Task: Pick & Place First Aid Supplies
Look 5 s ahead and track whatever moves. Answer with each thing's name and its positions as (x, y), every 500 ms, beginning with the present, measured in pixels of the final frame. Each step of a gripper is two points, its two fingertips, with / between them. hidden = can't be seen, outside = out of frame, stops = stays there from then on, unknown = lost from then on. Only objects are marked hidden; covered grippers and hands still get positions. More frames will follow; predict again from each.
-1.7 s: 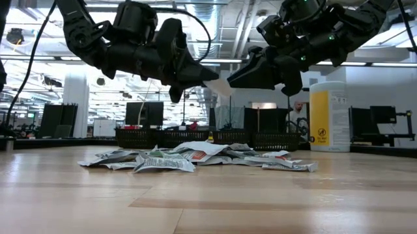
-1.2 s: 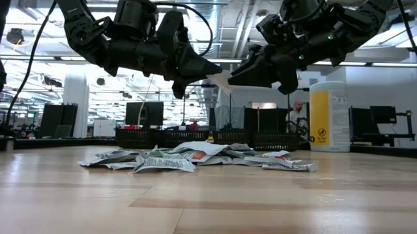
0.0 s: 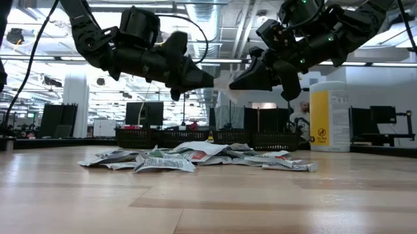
small white packet: (226, 85) (229, 92) (261, 110) (267, 117) hidden hidden hidden hidden hidden hidden hidden
robot's left gripper: (217, 81)/(217, 80) (209, 101)/(209, 101) (191, 100)/(191, 99) (185, 88)/(185, 87) (185, 88)/(185, 87) (176, 101)/(176, 100) (169, 87)/(169, 87) (159, 102)/(158, 101) stops
robot's right gripper: (229, 88)/(229, 88) (236, 93)/(236, 93) (264, 111)/(264, 111) (271, 118)/(271, 118) (274, 124)/(275, 120) (269, 121)/(271, 117) (253, 125)/(251, 122) (245, 112)/(242, 111) (238, 97)/(235, 97) (217, 127)/(215, 126) (218, 138)/(215, 137)

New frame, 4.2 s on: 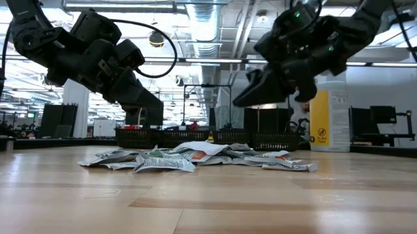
small white packet: (238, 148) (239, 147) (240, 146) (239, 146) (233, 137) (232, 122) (248, 122) (264, 122) (269, 123) (269, 126) hidden
white packet with black print: (202, 148) (201, 147) (200, 146) (199, 146) (206, 143) (217, 138) stops
robot's right gripper: (235, 107)/(232, 106) (214, 132)/(211, 131) (220, 147)/(217, 147) (217, 156)/(213, 156) (215, 149)/(215, 149) (217, 110)/(217, 110) (227, 105)/(227, 105) (261, 115)/(261, 115) (277, 122)/(277, 122) (276, 120)/(277, 120) (268, 118)/(271, 118)

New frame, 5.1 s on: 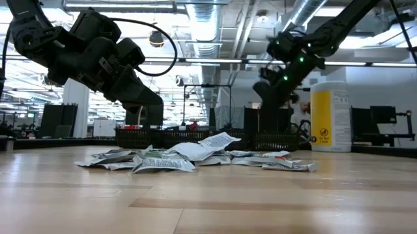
green striped packet: (161, 155) (161, 155) (161, 155) (161, 155) (161, 155) (164, 156) (164, 157) (164, 157) (165, 157) (168, 157) (174, 153)
white sachet: (190, 151) (190, 151) (190, 151) (190, 151) (190, 151) (197, 151) (195, 153) (193, 153) (192, 152) (186, 154) (181, 153)
robot's left gripper: (160, 99)/(160, 98) (158, 98)/(157, 97) (150, 92)/(148, 90) (167, 110)/(165, 109) (157, 122)/(154, 122) (157, 150)/(155, 152) (164, 138)/(163, 140) (164, 137)/(162, 138) (161, 142)/(159, 143) (161, 149)/(158, 151) (161, 148)/(161, 148)
robot's right gripper: (257, 114)/(259, 114) (226, 92)/(226, 93) (223, 75)/(222, 77) (242, 76)/(239, 79) stops

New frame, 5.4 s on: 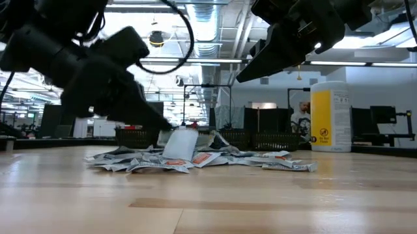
green striped packet: (185, 139) (195, 84) (196, 83) (196, 82) (197, 82) (197, 82) (197, 82) (204, 98) (222, 109) (247, 115) (262, 121)
white sachet: (180, 144) (173, 160) stops
robot's left gripper: (170, 120)/(170, 120) (178, 62)/(178, 62) (178, 60)/(178, 60) (178, 60)/(178, 60) (178, 60)/(178, 60) (178, 59)/(178, 59) (178, 59)/(178, 59) (185, 64)/(187, 61) (180, 67)/(183, 65) (181, 87)/(183, 86) (173, 102)/(174, 101)
robot's right gripper: (240, 79)/(238, 81) (240, 79)/(238, 81) (236, 82)/(235, 83) (233, 82)/(230, 84) (224, 75)/(220, 78) (210, 94)/(208, 93) (207, 91)/(207, 91) (211, 102)/(211, 102) (229, 118)/(229, 118) (259, 114)/(259, 114) (266, 129)/(267, 129)

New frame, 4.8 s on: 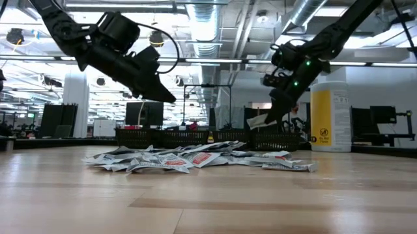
white packet with black print: (210, 147) (210, 147) (210, 147) (210, 147) (210, 147) (209, 147) (207, 148) (205, 149) (203, 145) (201, 145) (199, 149)
robot's left gripper: (173, 101)/(175, 100) (173, 101)/(175, 100) (174, 100)/(176, 99) (172, 101)/(172, 98) (158, 80)/(154, 72) (153, 91)/(148, 82) (156, 94)/(151, 86) (156, 94)/(151, 86) (156, 94)/(151, 86) (156, 94)/(151, 86) (160, 94)/(155, 86)
robot's right gripper: (266, 123)/(266, 123) (269, 132)/(270, 131) (269, 120)/(272, 119) (250, 112)/(252, 111) (226, 105)/(225, 106) (217, 133)/(215, 131) (211, 143)/(207, 138) (219, 150)/(214, 145) (215, 145)/(215, 144) (208, 121)/(208, 121) (213, 99)/(213, 99)

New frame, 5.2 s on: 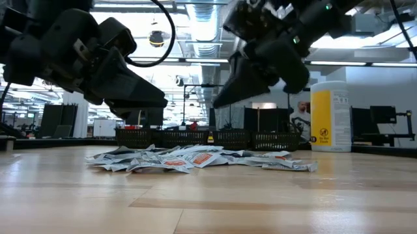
robot's right gripper: (214, 107)/(214, 107) (214, 138)/(211, 131) (215, 152)/(210, 142) (213, 146)/(213, 145) (209, 112)/(209, 112) (212, 116)/(211, 115) (199, 130)/(195, 123) (196, 141)/(193, 136) (199, 145)/(196, 140) (204, 149)/(200, 145) (203, 148)/(200, 145)

